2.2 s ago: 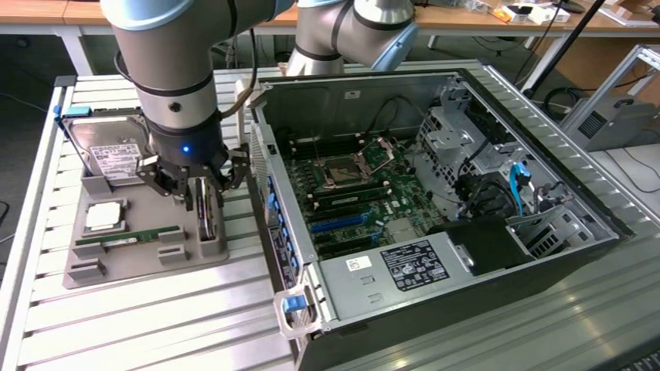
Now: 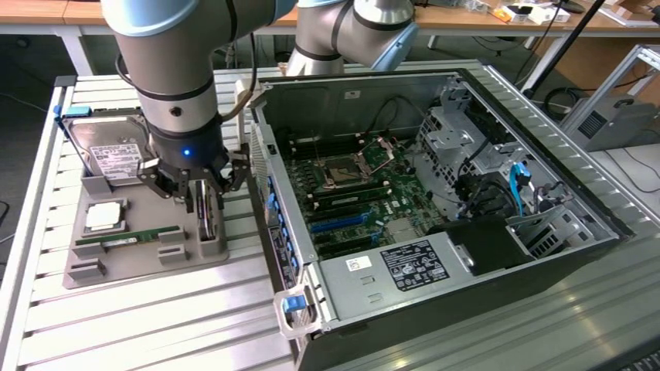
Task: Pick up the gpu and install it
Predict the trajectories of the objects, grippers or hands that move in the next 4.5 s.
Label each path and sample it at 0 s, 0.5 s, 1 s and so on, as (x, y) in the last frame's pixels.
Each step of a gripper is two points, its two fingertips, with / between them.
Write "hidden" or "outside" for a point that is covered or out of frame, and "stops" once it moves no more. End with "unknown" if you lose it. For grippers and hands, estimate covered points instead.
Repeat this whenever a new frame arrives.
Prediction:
gripper: (219, 204)/(192, 207) (219, 204)/(192, 207) (219, 205)/(192, 208) (220, 205)/(193, 208) (219, 205)/(193, 208) (219, 201)/(192, 205) (218, 197)/(192, 200) (217, 193)/(191, 196) stops

